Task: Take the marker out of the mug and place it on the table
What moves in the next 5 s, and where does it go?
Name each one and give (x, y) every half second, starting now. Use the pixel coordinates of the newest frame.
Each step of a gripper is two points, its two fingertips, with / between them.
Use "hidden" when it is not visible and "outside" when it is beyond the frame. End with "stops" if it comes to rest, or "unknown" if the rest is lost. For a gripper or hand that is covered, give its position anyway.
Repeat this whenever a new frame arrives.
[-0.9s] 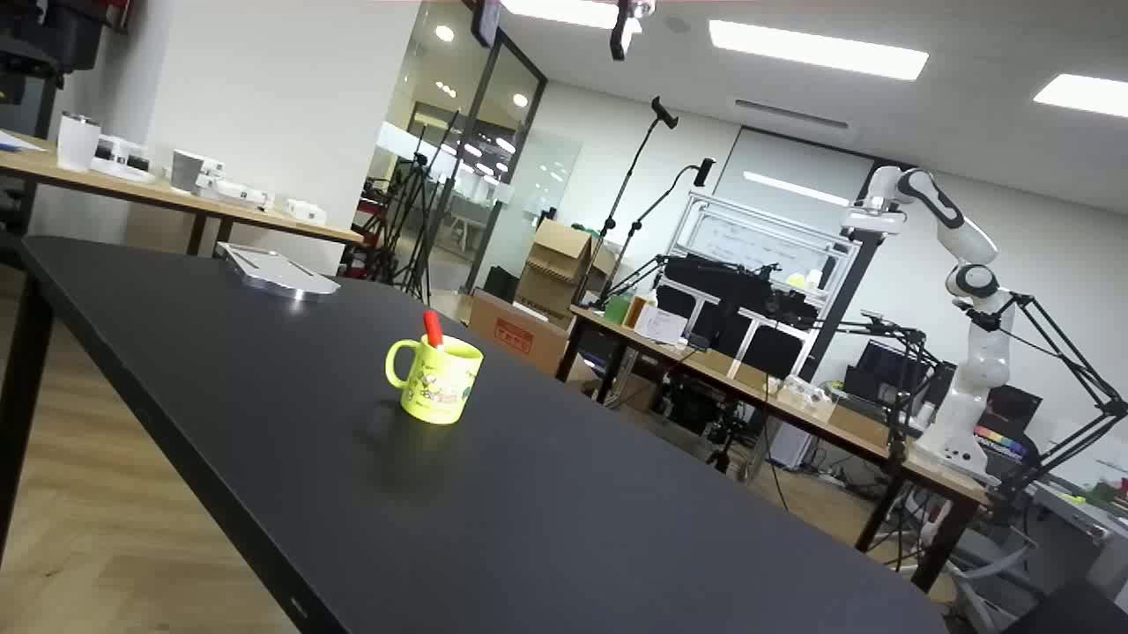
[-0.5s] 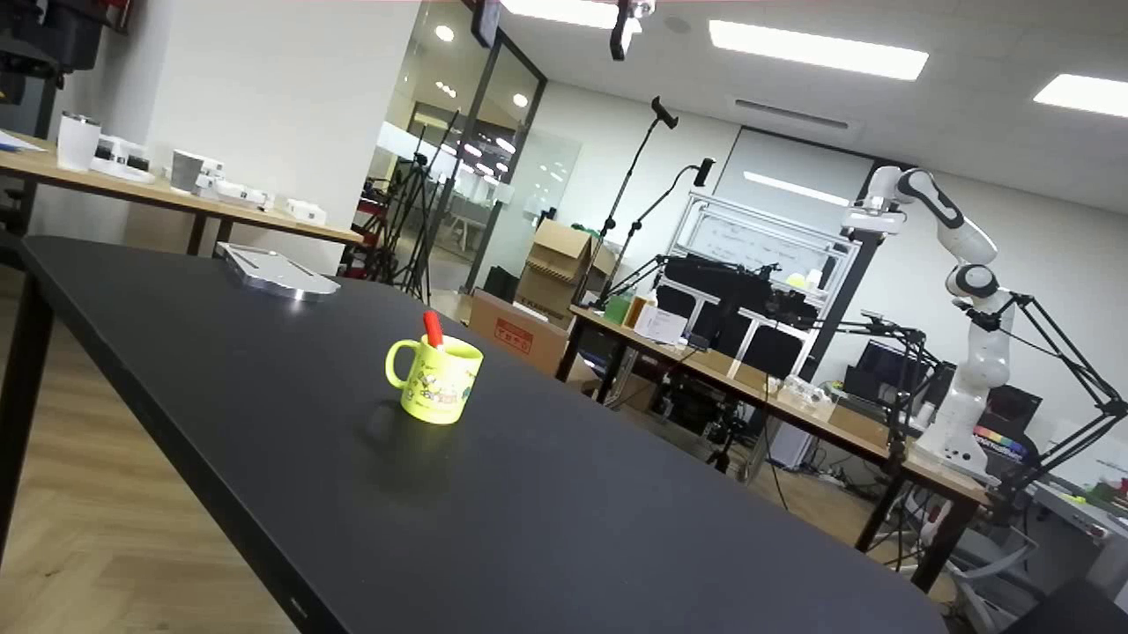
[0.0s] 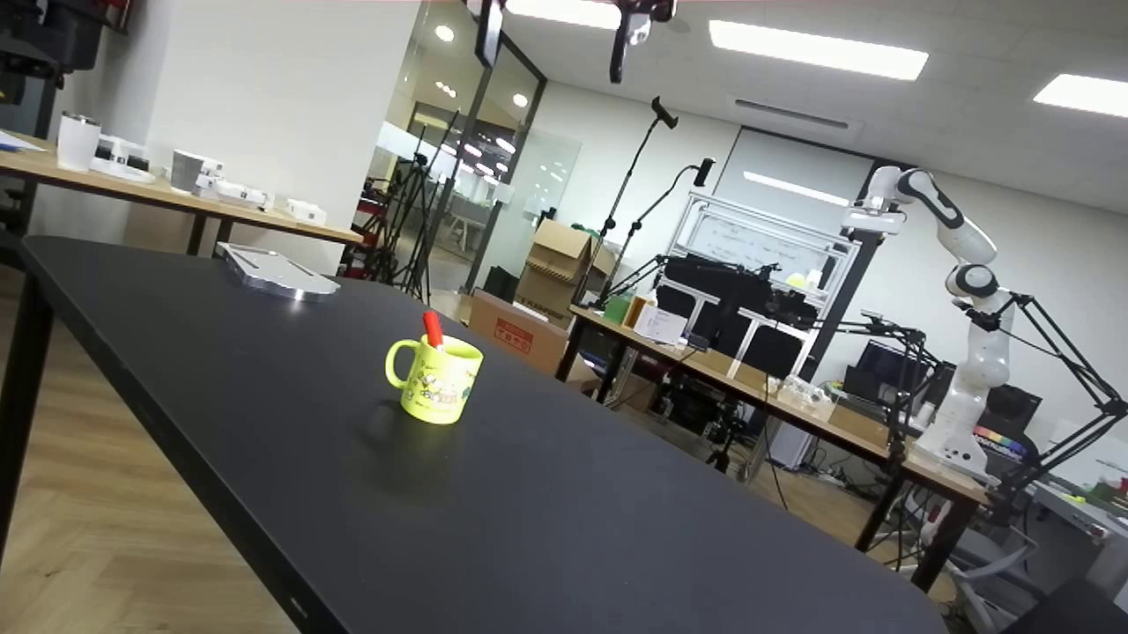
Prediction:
red and white marker: (441, 361) (441, 361) (441, 361) (441, 361) (441, 361) (441, 361) (441, 361) (441, 361) (445, 359) (462, 332) (473, 333)
gripper: (608, 81)/(489, 65) (566, 201)/(483, 188) (526, 250)/(462, 245) (481, 272)/(422, 267) (472, 281)/(413, 277) (473, 290)/(416, 289) (469, 307)/(413, 309) (455, 325)/(409, 326) (441, 332)/(425, 332) (453, 318)/(439, 317) (491, 254)/(475, 252)

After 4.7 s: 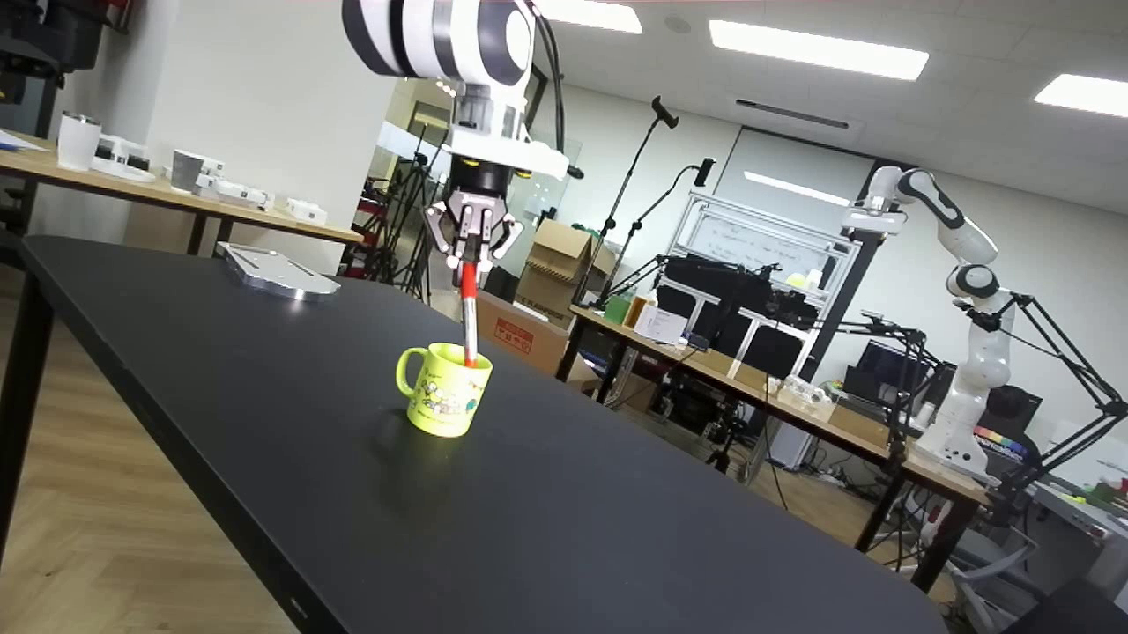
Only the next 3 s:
red and white marker: (471, 319) (476, 345) (481, 372) (409, 541) (444, 586) (524, 591) (509, 616)
gripper: (471, 288)/(457, 287) (508, 237)/(491, 235) (500, 328)/(477, 323) (441, 483)/(416, 475) (485, 521)/(461, 514) (569, 527)/(546, 521) (564, 562)/(543, 555)

